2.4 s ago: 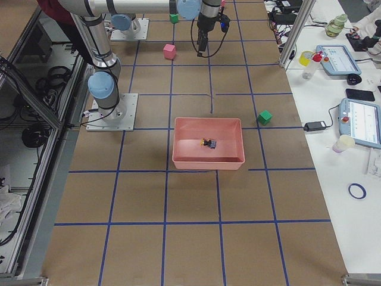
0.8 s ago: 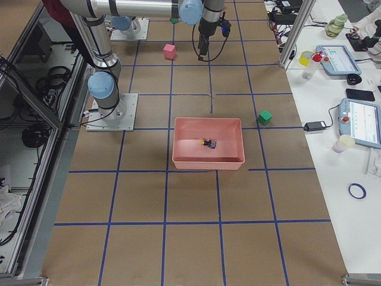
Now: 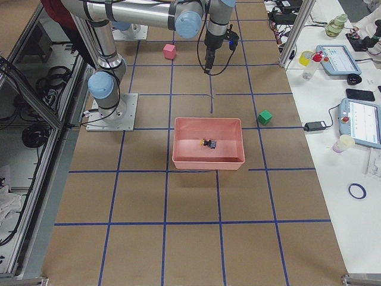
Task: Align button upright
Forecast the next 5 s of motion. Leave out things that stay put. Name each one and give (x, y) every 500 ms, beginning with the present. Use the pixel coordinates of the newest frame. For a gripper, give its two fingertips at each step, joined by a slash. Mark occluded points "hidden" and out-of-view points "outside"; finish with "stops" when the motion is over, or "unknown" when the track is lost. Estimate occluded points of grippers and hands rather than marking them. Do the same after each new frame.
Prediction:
robot's right gripper: (207, 62)/(206, 74) (206, 82)/(206, 96) (205, 98)/(205, 114) (205, 107)/(206, 123) (204, 111)/(205, 127) (206, 123)/(207, 138) (203, 134)/(202, 150) (202, 140)/(201, 155) (199, 146)/(198, 161) (201, 143)/(199, 158) (206, 136)/(202, 150)

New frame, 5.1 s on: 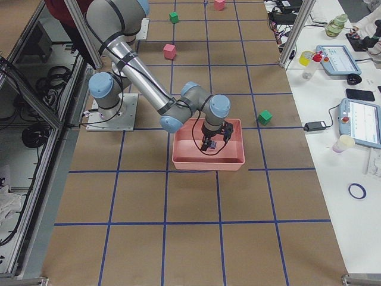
yellow-capped push button: (208, 143) (208, 143) (209, 143) (209, 144) (216, 133) (225, 115) (231, 88) (234, 68) (230, 63) (226, 59) (222, 60)
robot's right gripper: (207, 134)/(203, 149) (206, 134)/(203, 149) (205, 135)/(201, 150) (202, 142)/(201, 149) (205, 136)/(204, 143) (215, 117)/(214, 124) (227, 85)/(226, 90) (228, 67)/(228, 72) (225, 57)/(225, 62) (220, 58)/(220, 63) (217, 59)/(217, 64)

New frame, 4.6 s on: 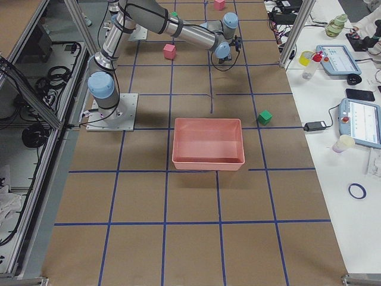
robot's left gripper: outside outside outside outside (202, 15)/(205, 23) (207, 34)/(209, 42) (210, 46)/(211, 55) (214, 54)/(215, 62) (216, 56)/(216, 64) stops
robot's right gripper: (219, 59)/(219, 64) (217, 59)/(217, 64) (218, 50)/(217, 62) (220, 55)/(221, 65) (213, 54)/(213, 65) (208, 52)/(209, 63) (207, 54)/(207, 66) (205, 56)/(206, 68) stops

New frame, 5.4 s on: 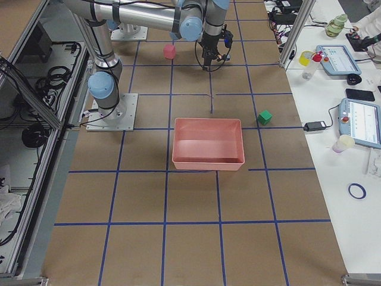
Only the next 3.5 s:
yellow-capped push button: (223, 57) (217, 59) (210, 61) stops
robot's left gripper: (218, 56)/(218, 60) (215, 55)/(216, 59) (205, 57)/(208, 59) (204, 56)/(208, 58) (204, 54)/(210, 57) (206, 37)/(213, 43) (198, 8)/(201, 16) outside
robot's right gripper: (204, 58)/(205, 70) (203, 59)/(204, 70) (203, 59)/(204, 70) (203, 59)/(205, 70) (205, 58)/(206, 70) (207, 57)/(209, 68) (211, 53)/(213, 64) (212, 45)/(214, 57)

